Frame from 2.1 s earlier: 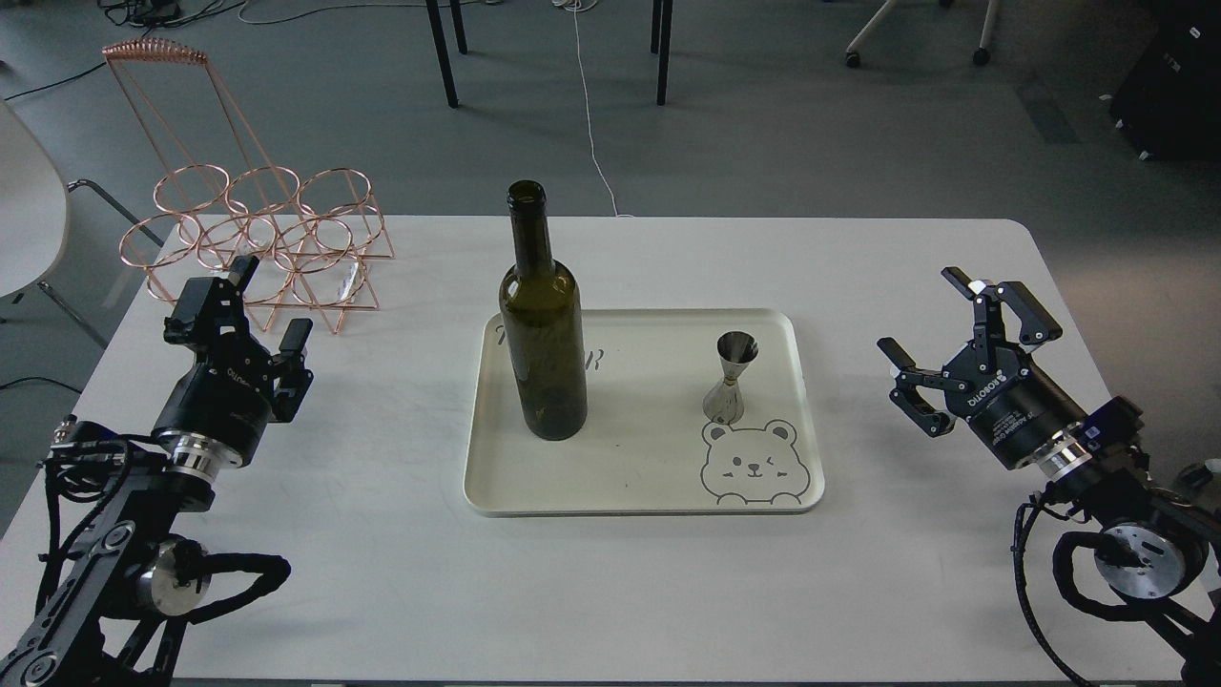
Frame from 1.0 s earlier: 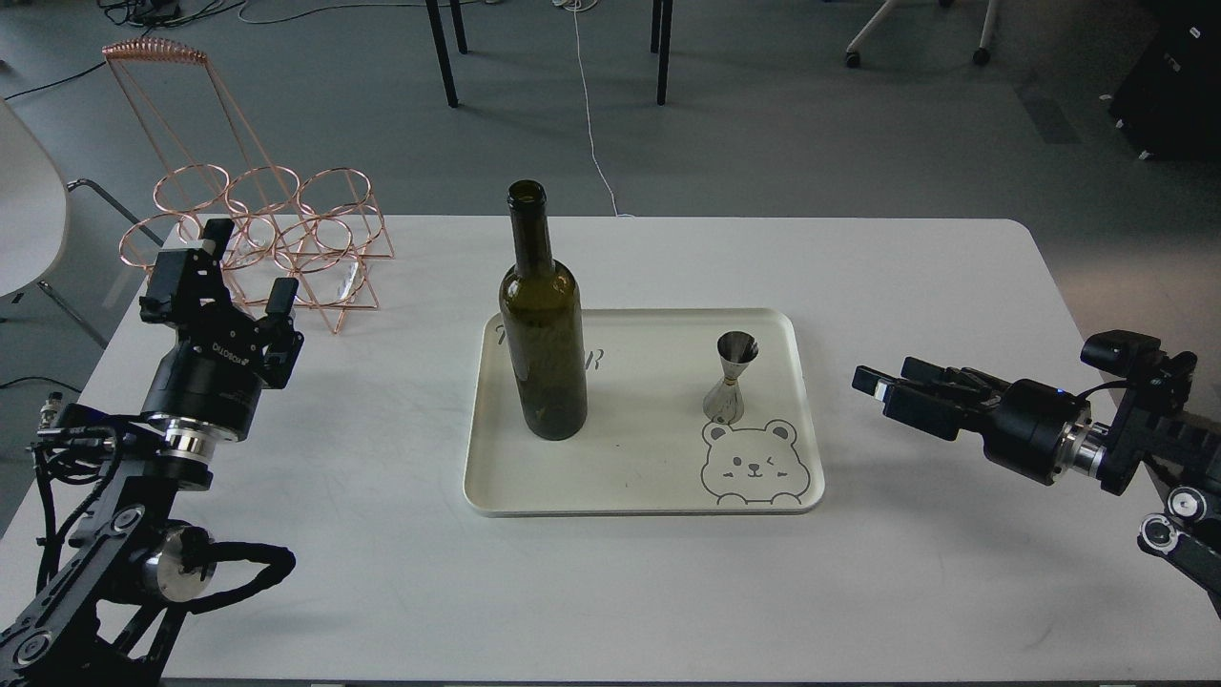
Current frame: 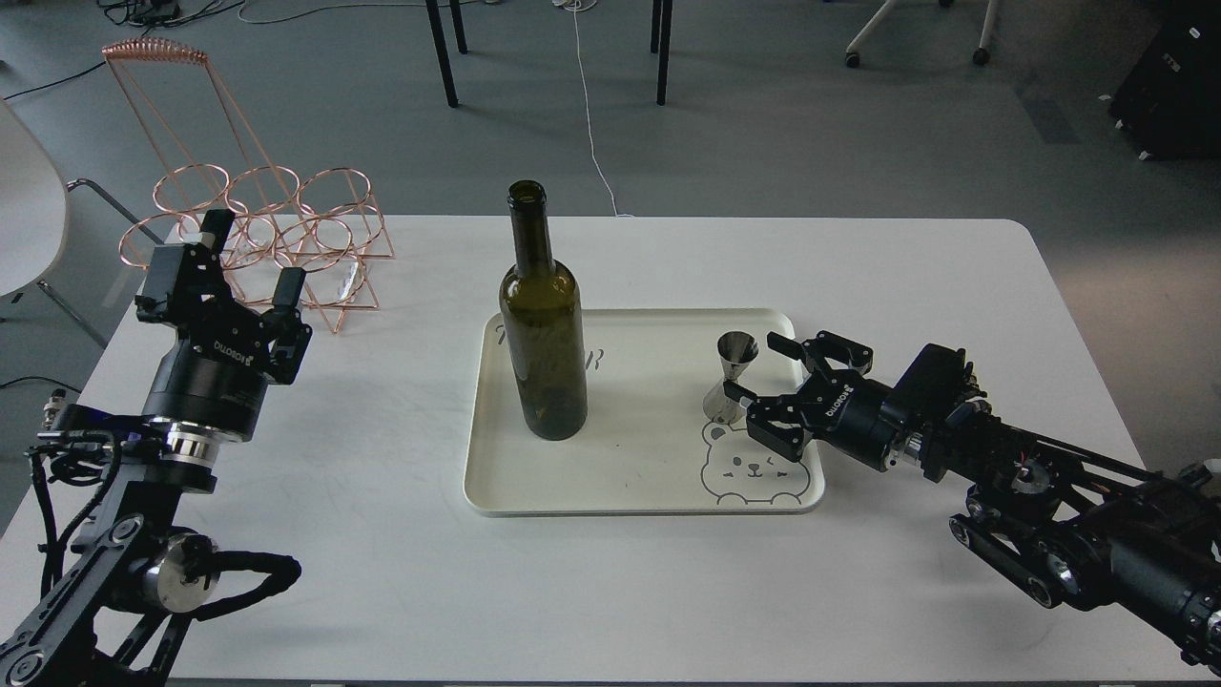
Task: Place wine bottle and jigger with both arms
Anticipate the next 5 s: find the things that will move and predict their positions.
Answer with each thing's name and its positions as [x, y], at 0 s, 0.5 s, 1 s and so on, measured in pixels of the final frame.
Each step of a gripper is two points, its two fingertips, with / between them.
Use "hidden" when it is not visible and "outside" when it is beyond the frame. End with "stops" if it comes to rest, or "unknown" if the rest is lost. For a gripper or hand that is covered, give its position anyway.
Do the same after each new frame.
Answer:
steel jigger: [731, 378] [729, 377] [728, 376] [758, 354] [931, 274] [959, 338] [950, 343] stops
robot's right gripper: [729, 388]/[767, 346] [711, 385]/[736, 359] [704, 383]/[716, 369] [730, 343]/[738, 334] [942, 269]/[953, 265] [935, 333]/[947, 330] [927, 334]/[945, 330] [911, 342]/[965, 329] [963, 390]/[1024, 374] [971, 263]/[996, 295] [932, 61]/[883, 142]

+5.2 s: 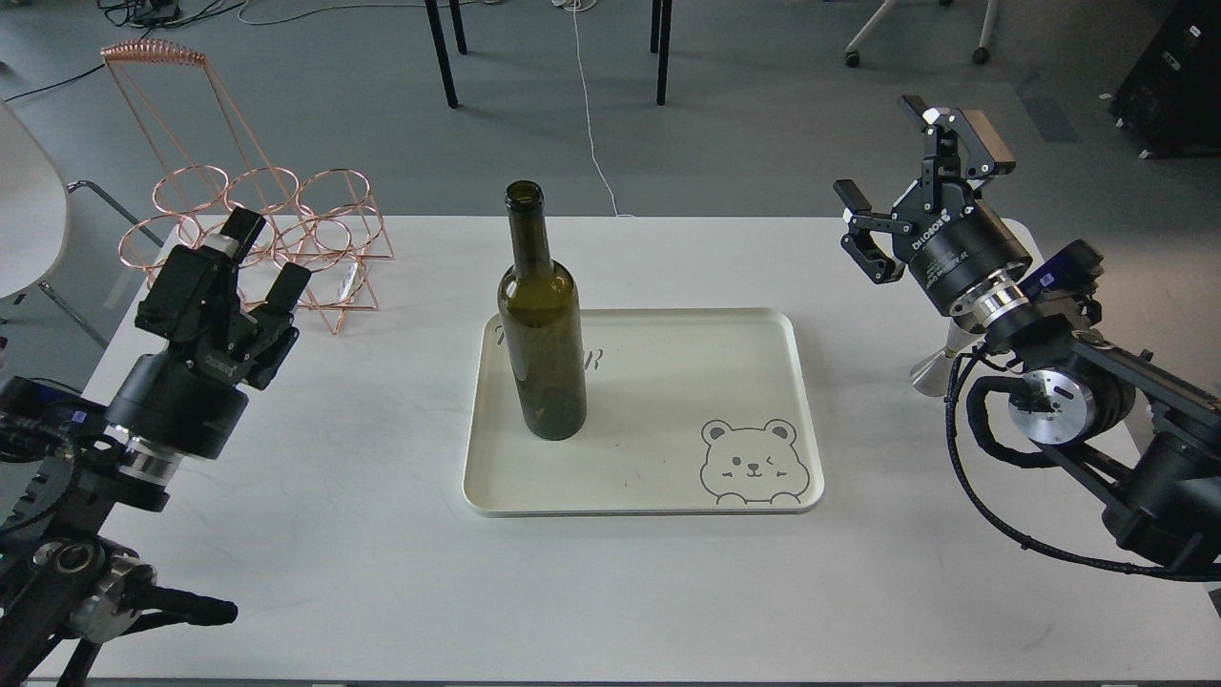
dark green wine bottle: [544, 326] [544, 326] [544, 326] [544, 326] [542, 321] [540, 314] [533, 269] [417, 161] [293, 118] [265, 121] [262, 128]
robot's left gripper: [248, 211]/[299, 262] [381, 298]/[332, 274] [498, 272]/[446, 215] [539, 254]/[488, 199] [556, 250]/[527, 222] [552, 229]/[534, 213] [552, 210]/[547, 206] [428, 48]/[423, 44] outside outside outside
robot's right gripper: [905, 102]/[842, 177] [902, 165]/[838, 231] [899, 166]/[838, 233] [904, 163]/[842, 229] [905, 165]/[843, 231] stops

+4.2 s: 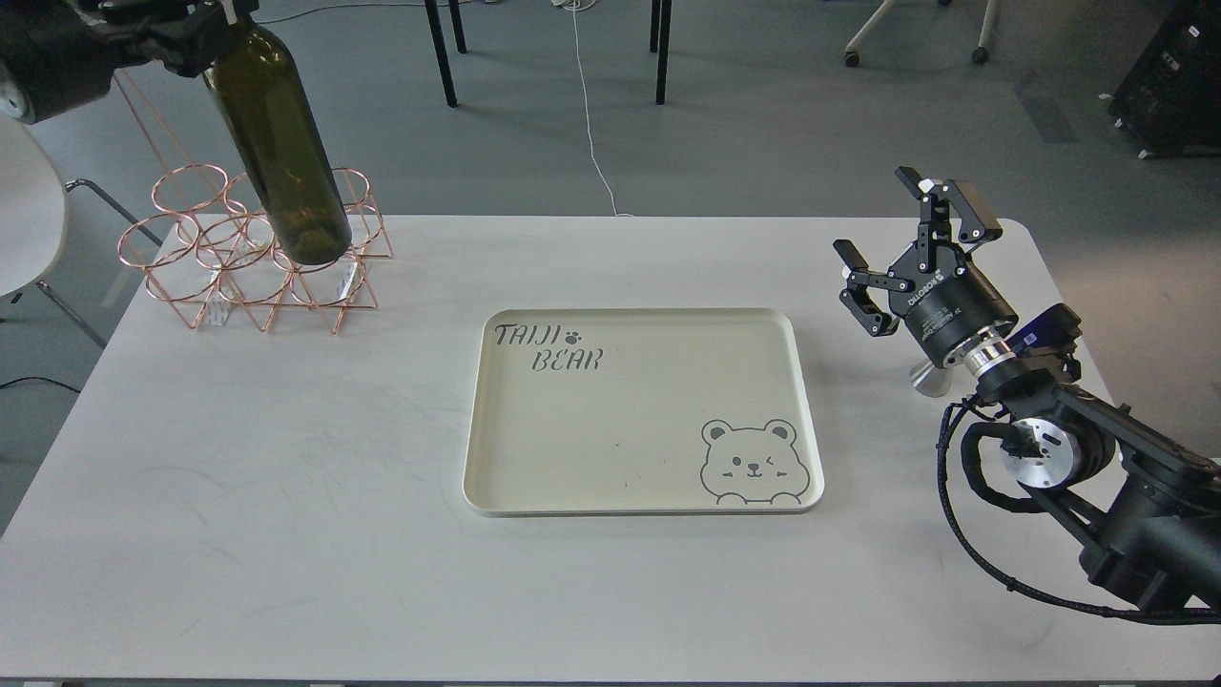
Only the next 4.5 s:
dark green wine bottle: [267, 116] [264, 123] [261, 130] [263, 138] [282, 162] [293, 185] [297, 206] stops
robot's left gripper: outside outside outside [229, 12]/[221, 10] [260, 45]/[245, 40] [272, 82]/[250, 76] [295, 104]/[261, 96] [302, 111]/[235, 95] [240, 137]/[186, 147] [174, 175]/[222, 233]

